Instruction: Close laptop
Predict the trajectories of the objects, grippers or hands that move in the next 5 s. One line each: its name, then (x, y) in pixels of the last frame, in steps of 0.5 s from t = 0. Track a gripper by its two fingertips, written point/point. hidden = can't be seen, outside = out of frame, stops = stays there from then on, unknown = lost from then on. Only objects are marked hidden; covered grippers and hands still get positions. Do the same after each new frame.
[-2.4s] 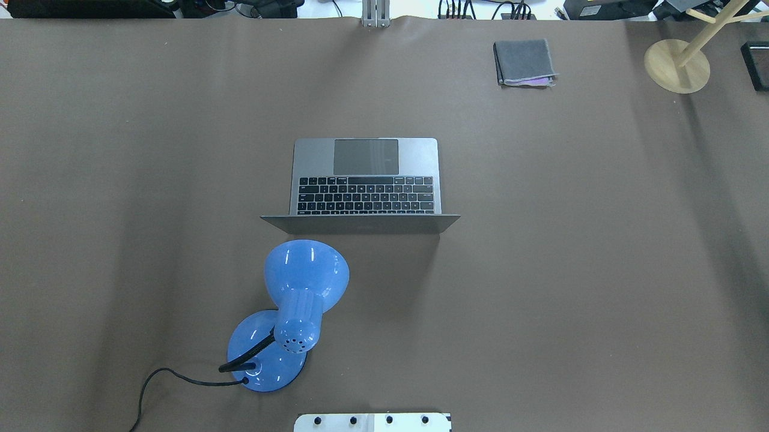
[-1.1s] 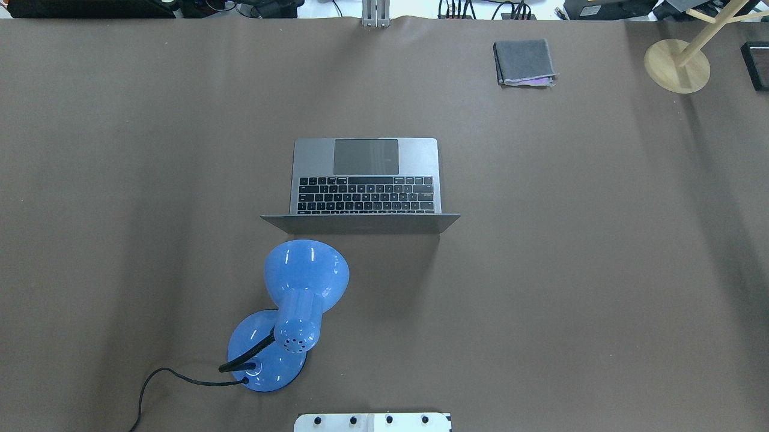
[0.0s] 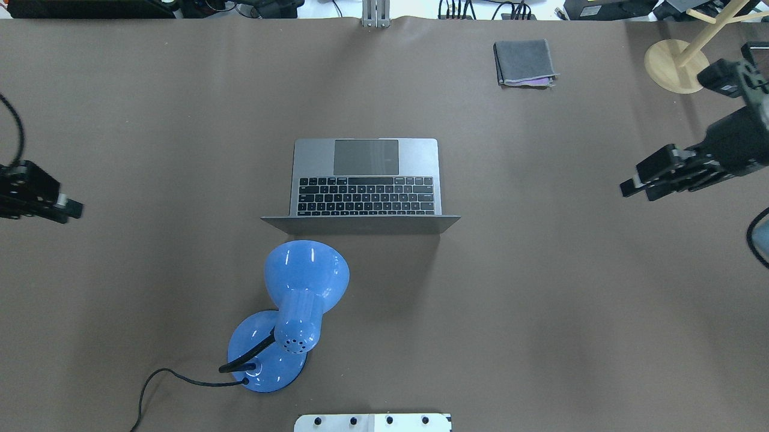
robot's left gripper: (64, 216)/(77, 211) (178, 243)/(190, 240) (244, 242)/(247, 241) (264, 239)/(265, 239) (268, 243)/(269, 243) (275, 234)/(276, 233) (278, 219)/(278, 219) (296, 182)/(297, 182) (293, 144)/(294, 144) (300, 128)/(301, 128) (310, 124)/(310, 124)
robot's right gripper: (623, 190)/(646, 194) (514, 227)/(541, 232) (481, 250)/(501, 252) (473, 256)/(473, 256) (465, 255)/(465, 255) (453, 235)/(453, 235) (448, 206)/(448, 206) (447, 175)/(447, 175) (441, 149)/(441, 149) (428, 127)/(428, 127) (421, 120)/(421, 120)

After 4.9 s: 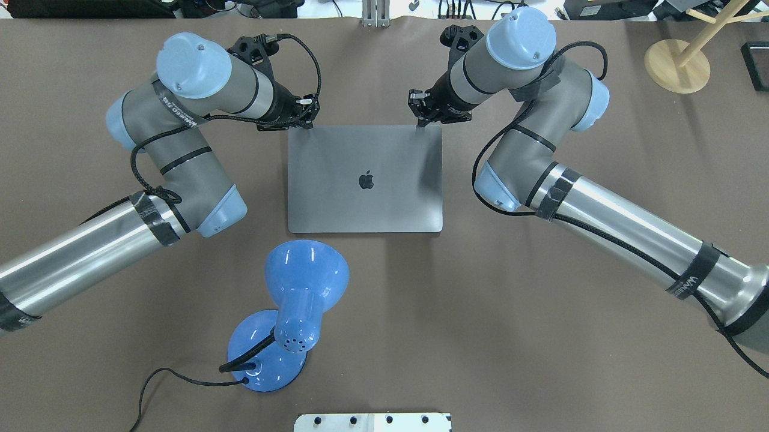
robot's left gripper: (308, 124)/(309, 124) (308, 128)/(308, 128) (302, 125)/(302, 125) (178, 115)/(201, 110) outside/(26, 109) outside outside outside outside outside outside
robot's right gripper: (422, 121)/(422, 121) (420, 123)/(420, 123) (422, 115)/(422, 115) (515, 80)/(526, 82) (668, 64)/(704, 64) outside outside outside outside outside outside

